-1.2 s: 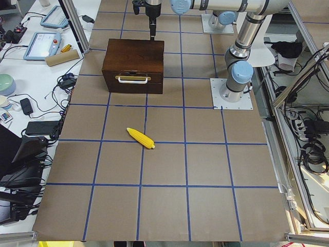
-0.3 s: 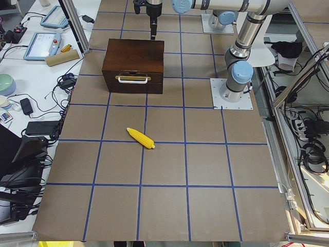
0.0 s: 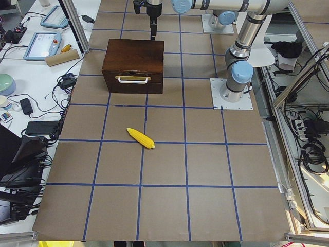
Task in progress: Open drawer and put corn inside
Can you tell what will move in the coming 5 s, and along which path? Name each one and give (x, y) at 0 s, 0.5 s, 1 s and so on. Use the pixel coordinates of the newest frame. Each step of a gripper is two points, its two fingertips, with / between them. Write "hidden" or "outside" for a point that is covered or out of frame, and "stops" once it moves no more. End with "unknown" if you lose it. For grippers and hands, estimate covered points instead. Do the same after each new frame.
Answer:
robot's left gripper: (153, 40)/(153, 30) (152, 42)/(152, 31) (149, 57)/(148, 46) (147, 80)/(148, 67) (143, 96)/(144, 83) (139, 108)/(139, 94) (135, 103)/(136, 88) (133, 95)/(134, 80) (133, 93)/(134, 79) (134, 95)/(135, 81) (134, 96)/(135, 82)

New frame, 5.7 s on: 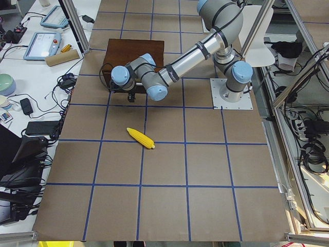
wooden drawer with white handle: (134, 69) (133, 73) (133, 77) (132, 80) (132, 83) stops
robot's left gripper: (134, 98)/(135, 84) (135, 103)/(135, 89) (136, 107)/(135, 92) (137, 111)/(136, 97) (138, 114)/(136, 99) (138, 115)/(136, 101) (138, 116)/(136, 101) (137, 115)/(135, 100) (135, 122)/(135, 106) (135, 135)/(138, 121) (137, 145)/(141, 131)

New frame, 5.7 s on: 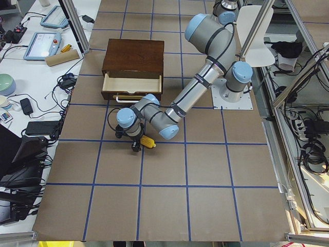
yellow corn cob: (141, 139) (140, 140) (139, 141) (139, 141) (136, 133) (133, 115) (130, 92) (129, 78) (131, 83) (133, 88) (133, 89)
robot's left gripper: (139, 149)/(143, 135) (139, 148)/(142, 135) (140, 145)/(142, 139) (140, 144)/(141, 139) (137, 140)/(138, 136) (133, 119)/(134, 115) (131, 92)/(131, 88) (131, 80)/(131, 77) (132, 82)/(132, 75) (131, 83)/(131, 71) (131, 68)/(131, 56)

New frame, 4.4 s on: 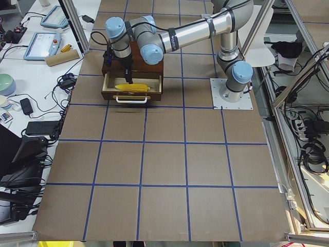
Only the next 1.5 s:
robot's left gripper: (131, 83)/(131, 71) (131, 72)/(131, 60) (140, 48)/(140, 37) (154, 40)/(154, 29)

